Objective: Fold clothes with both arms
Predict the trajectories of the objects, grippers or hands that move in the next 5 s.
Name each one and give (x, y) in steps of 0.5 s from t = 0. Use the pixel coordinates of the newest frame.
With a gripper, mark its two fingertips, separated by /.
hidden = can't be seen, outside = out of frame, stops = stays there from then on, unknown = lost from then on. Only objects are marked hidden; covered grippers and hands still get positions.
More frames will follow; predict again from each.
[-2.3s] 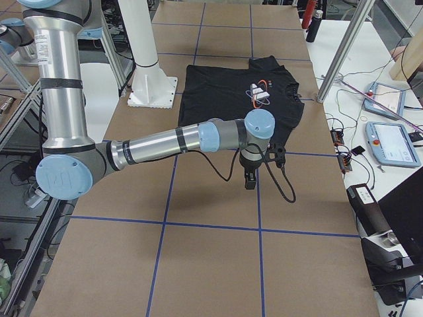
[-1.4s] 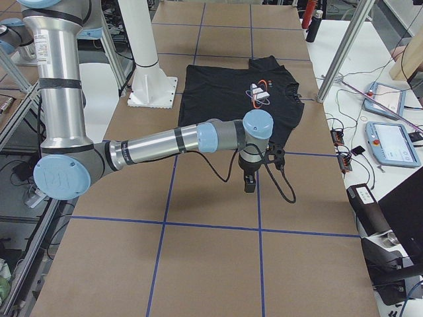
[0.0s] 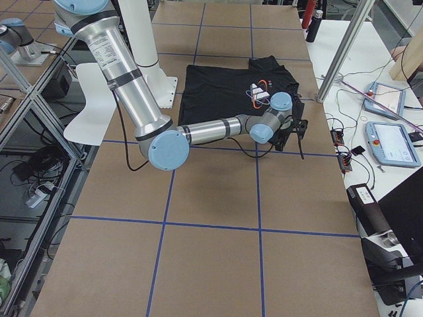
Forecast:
robot's left gripper: outside outside outside outside outside outside outside outside (262, 14)/(258, 18) (269, 37)/(266, 40) (271, 49)/(270, 51)
robot's right gripper: (285, 136)/(280, 150) (287, 137)/(283, 149) (285, 141)/(282, 150) (284, 141)/(284, 142) (280, 111)/(280, 112) (275, 104)/(275, 104) (275, 101)/(274, 104) (268, 90)/(264, 103) (251, 91)/(248, 106) (246, 93)/(242, 109) (246, 96)/(242, 112)

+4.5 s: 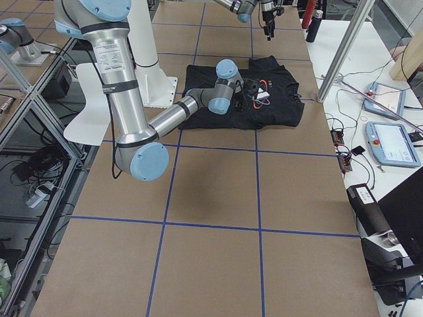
robot's left gripper: (270, 38)/(267, 41) (271, 50)/(270, 52) (272, 54)/(271, 57) (272, 55)/(271, 57) (271, 56)/(270, 58) (272, 54)/(272, 54) (270, 49)/(270, 49) (269, 62)/(269, 62) (266, 67)/(267, 68) (255, 56)/(256, 55) (251, 51)/(251, 51)
robot's right gripper: (246, 94)/(242, 110) (246, 96)/(242, 112) (246, 97)/(242, 113) (246, 96)/(243, 112) (246, 96)/(243, 111) (246, 95)/(243, 111) (247, 94)/(244, 110) (248, 94)/(244, 110) (248, 94)/(244, 110) (241, 92)/(234, 107) (213, 101)/(204, 113)

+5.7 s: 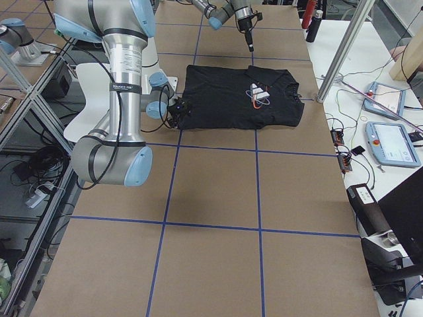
robot's left gripper: (250, 51)/(251, 52) (250, 52)/(251, 52) (250, 52)/(251, 52) (250, 52)/(251, 53) (250, 52)/(250, 52) (241, 48)/(243, 48) (214, 51)/(216, 51) (198, 57)/(198, 58) (196, 57)/(194, 59) (193, 58)/(190, 60) (192, 62)/(188, 64)
robot's right gripper: (189, 117)/(180, 128) (188, 120)/(179, 131) (187, 121)/(179, 131) (185, 125)/(181, 129) (182, 125)/(182, 126) (179, 119)/(179, 119) stops

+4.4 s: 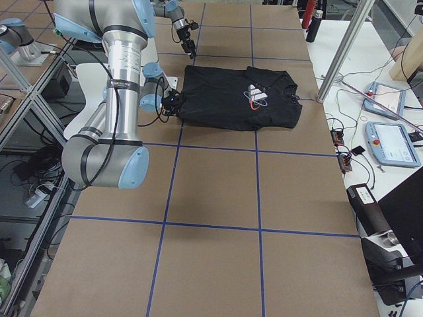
robot's left gripper: (194, 58)/(190, 60) (192, 62)/(189, 63) (191, 65)/(187, 66) (191, 65)/(187, 67) (190, 66)/(187, 67) (190, 67)/(187, 68) (189, 67)/(186, 69) (187, 68)/(187, 68) (187, 65)/(187, 65) (187, 61)/(187, 61) (186, 51)/(186, 51)
robot's right gripper: (178, 116)/(177, 116) (178, 116)/(178, 116) (179, 116)/(178, 116) (179, 116)/(179, 116) (179, 115)/(179, 116) (179, 115)/(179, 116) (180, 115)/(180, 115) (181, 112)/(181, 112) (182, 112)/(182, 112) (185, 112)/(185, 112) (188, 110)/(187, 110)

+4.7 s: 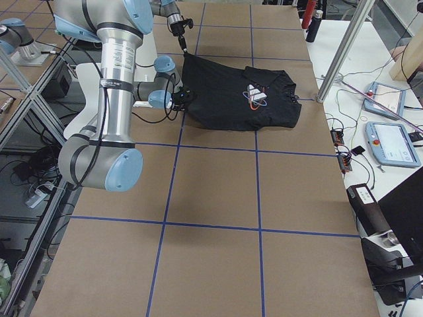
black printed t-shirt: (238, 96) (237, 95) (236, 94) (233, 94) (231, 93) (228, 93) (226, 94) (232, 96) (237, 98) (243, 99) (248, 99)
robot's left gripper: (186, 57)/(186, 57) (186, 49)/(186, 49) (188, 44)/(188, 44) (189, 39)/(189, 39) (190, 40)/(190, 40) (188, 39)/(188, 39) (182, 38)/(182, 38) (192, 32)/(192, 32) (211, 33)/(211, 33) (234, 43)/(234, 43) (253, 53)/(253, 53)
robot's right gripper: (186, 111)/(186, 111) (188, 109)/(188, 110) (188, 108)/(188, 109) (183, 104)/(183, 104) (178, 101)/(178, 101) (173, 97)/(172, 97) (171, 93)/(171, 93) (188, 97)/(188, 97) (215, 101)/(214, 101) (236, 99)/(236, 99) (257, 107)/(257, 107)

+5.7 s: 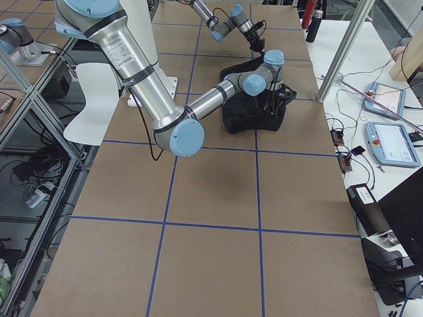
black printed t-shirt: (252, 97) (253, 97) (253, 97) (253, 97) (253, 96) (253, 96) (253, 96) (253, 96) (253, 96) (250, 97) (239, 102)
robot's left gripper: (262, 56)/(263, 56) (263, 57)/(263, 57) (263, 58)/(263, 58) (264, 59)/(264, 59) (266, 58)/(269, 56) (266, 53)/(275, 47) (266, 53)/(275, 46) stops
robot's right gripper: (272, 116)/(272, 116) (273, 118)/(272, 118) (274, 120)/(273, 121) (277, 120)/(274, 123) (280, 116)/(274, 121) (271, 111)/(262, 120) (245, 115)/(237, 126) (235, 118)/(228, 129) (232, 121)/(229, 126) (227, 122)/(227, 122) (202, 104)/(202, 104)

